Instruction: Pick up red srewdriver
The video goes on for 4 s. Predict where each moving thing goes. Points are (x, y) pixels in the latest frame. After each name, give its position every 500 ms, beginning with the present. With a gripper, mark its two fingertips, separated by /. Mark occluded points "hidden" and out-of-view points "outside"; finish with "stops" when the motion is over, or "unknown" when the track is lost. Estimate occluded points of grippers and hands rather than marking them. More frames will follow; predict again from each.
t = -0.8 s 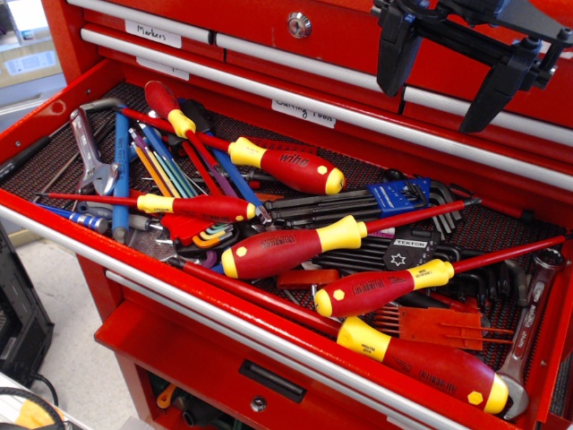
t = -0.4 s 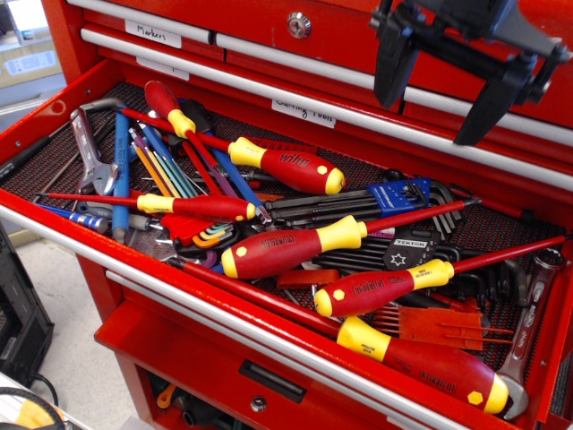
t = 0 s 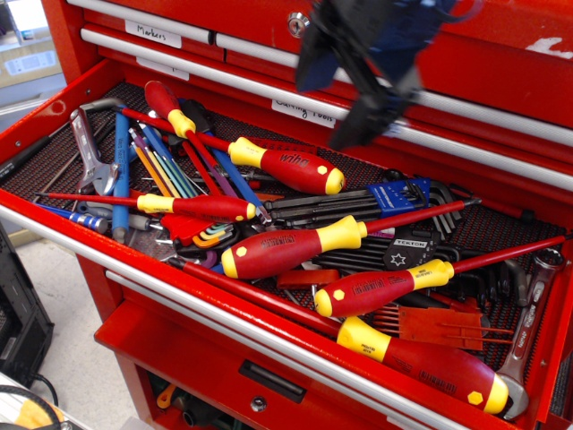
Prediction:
large red and yellow Wiha screwdriver: (249, 155) (249, 155) (249, 155) (249, 155) (249, 155) (250, 154) (233, 151) (236, 92) (240, 32)
small red and yellow screwdriver: (181, 124) (181, 124) (181, 124) (181, 124) (181, 124) (180, 124) (146, 128) (130, 130) (115, 132)
black robot gripper: (302, 90)/(334, 149) (262, 98)/(270, 146) (242, 110)/(235, 150) (254, 129)/(244, 168) (270, 145)/(258, 185) (277, 157)/(267, 194) (269, 152)/(258, 185) (273, 91)/(260, 121) (277, 30)/(262, 58)

